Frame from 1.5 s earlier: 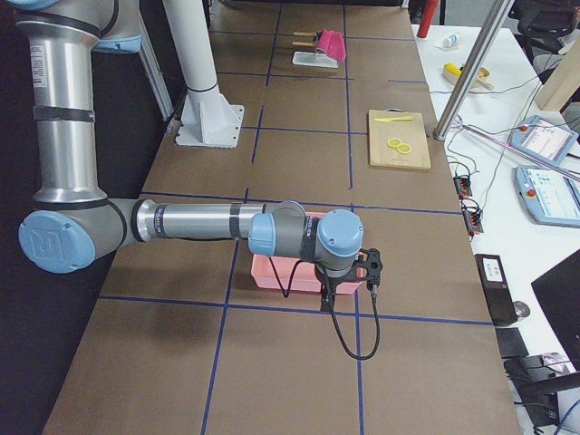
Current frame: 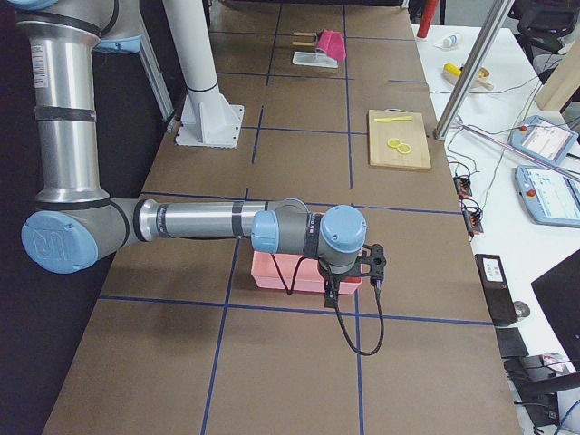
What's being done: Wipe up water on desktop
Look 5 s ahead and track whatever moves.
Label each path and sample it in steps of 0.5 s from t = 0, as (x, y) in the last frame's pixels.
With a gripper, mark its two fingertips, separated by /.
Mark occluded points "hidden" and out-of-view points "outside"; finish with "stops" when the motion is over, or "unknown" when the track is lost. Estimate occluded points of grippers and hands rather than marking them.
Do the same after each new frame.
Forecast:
pink cloth: (331, 44) (331, 44) (331, 44) (331, 44) (331, 44) (331, 44) (331, 44) (331, 44) (331, 43) (332, 38) (334, 33)
robot's left gripper: outside outside (330, 7)/(328, 12) (332, 17)/(329, 25) (330, 24)/(327, 32) (330, 26)/(327, 34) (329, 28)/(327, 36) (329, 31)/(327, 36) (328, 33)/(327, 35) (328, 32)/(328, 32) (335, 17)/(335, 18)
robot's right gripper: (331, 266)/(329, 299) (333, 253)/(334, 285) (333, 250)/(334, 282) (334, 251)/(335, 283) (334, 251)/(335, 283) (334, 250)/(335, 283) (335, 250)/(335, 282) (335, 250)/(336, 282) (335, 249)/(336, 282) (336, 249)/(337, 281) (339, 243)/(340, 275)

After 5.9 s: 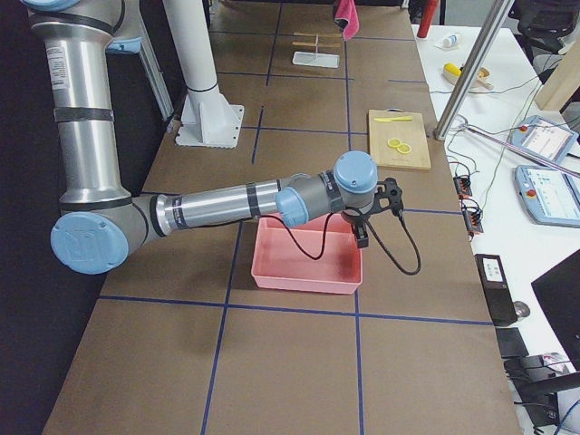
pink cloth: (346, 18) (352, 29) (354, 40) (349, 52) (343, 64) (332, 74) (320, 83) (317, 85) (316, 87) (313, 89) (311, 92)
robot's left gripper: (347, 0)/(347, 0) (353, 11)/(353, 11) (350, 27)/(350, 27) (343, 45)/(343, 45) (343, 50)/(343, 50) (333, 60)/(333, 60) (318, 66)/(319, 66) (317, 67)/(317, 67) (316, 68)/(317, 68) (311, 73)/(311, 73) (308, 75)/(308, 74)
robot's right gripper: (352, 211)/(360, 240) (363, 170)/(372, 196) (360, 153)/(370, 177) (353, 129)/(365, 152) (341, 93)/(352, 113) (323, 75)/(335, 93) (315, 76)/(330, 91) (304, 79)/(320, 92) (298, 82)/(314, 94) stops

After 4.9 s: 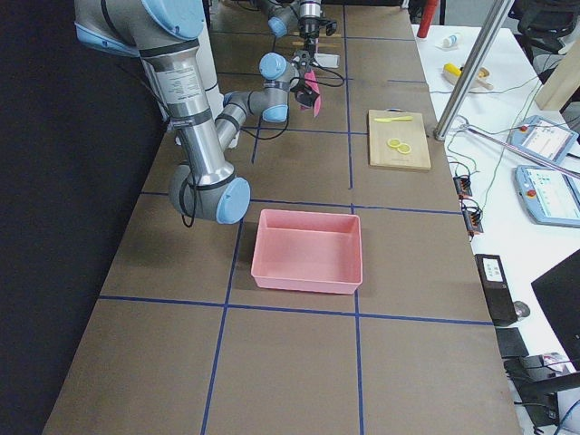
pink cloth: (311, 92) (311, 92) (312, 92) (311, 93) (307, 97) (301, 104) (296, 109) (291, 114) (288, 120) (297, 137) (305, 153)
robot's left gripper: (308, 75)/(309, 74) (308, 75)/(308, 75) (308, 76)/(309, 75) (309, 76)/(309, 76) (307, 75)/(310, 73) (310, 71)/(314, 67) (320, 58)/(326, 54) (339, 34)/(344, 32) (346, 7)/(347, 10) outside outside
robot's right gripper: (300, 83)/(316, 95) (300, 85)/(312, 94) (306, 89)/(307, 90) (306, 89)/(306, 90) (306, 89)/(306, 89) (304, 88)/(304, 89) (305, 92)/(305, 92) (292, 95)/(292, 96) (283, 100)/(283, 100) (275, 110)/(275, 111) (298, 143)/(298, 144)

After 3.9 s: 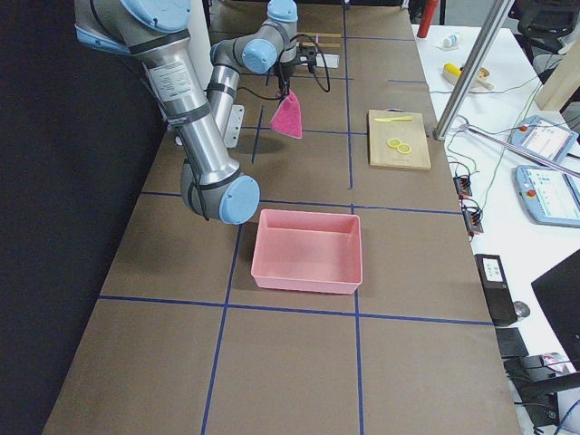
pink cloth: (287, 118) (295, 135) (304, 151) (312, 168) (319, 173) (327, 177) (309, 169) (291, 160) (297, 165) (305, 171) (314, 177)
robot's left gripper: (345, 11)/(347, 12) outside outside outside outside outside outside outside outside stops
robot's right gripper: (285, 99)/(285, 99) (275, 108)/(274, 109) (295, 139)/(295, 140) (320, 172)/(319, 172) (338, 193)/(338, 193) (343, 179)/(343, 180) (317, 160)/(317, 161) (283, 145)/(283, 145) (276, 142)/(275, 142) (299, 162)/(298, 163) (326, 181)/(325, 181)

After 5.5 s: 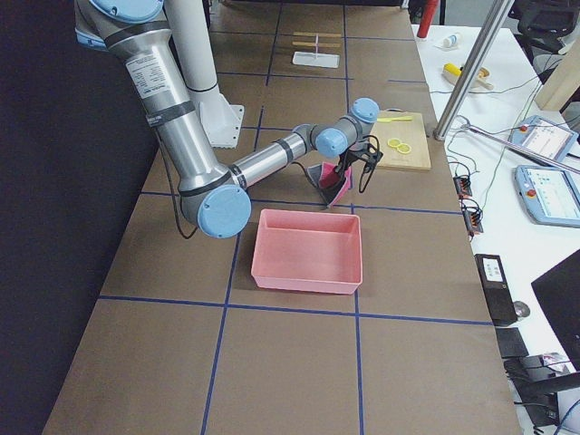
pink cloth: (331, 183) (335, 182) (339, 181) (335, 201) (329, 226) (324, 247) (321, 257) stops
robot's right gripper: (341, 175)/(340, 176) (346, 146)/(346, 146) (341, 147)/(341, 148) (327, 186)/(327, 187) (319, 200)/(318, 202) (320, 194)/(317, 209) (315, 216)/(314, 244) (310, 252)/(312, 283) (315, 253)/(316, 285) (314, 258)/(314, 290) (312, 263)/(312, 296)

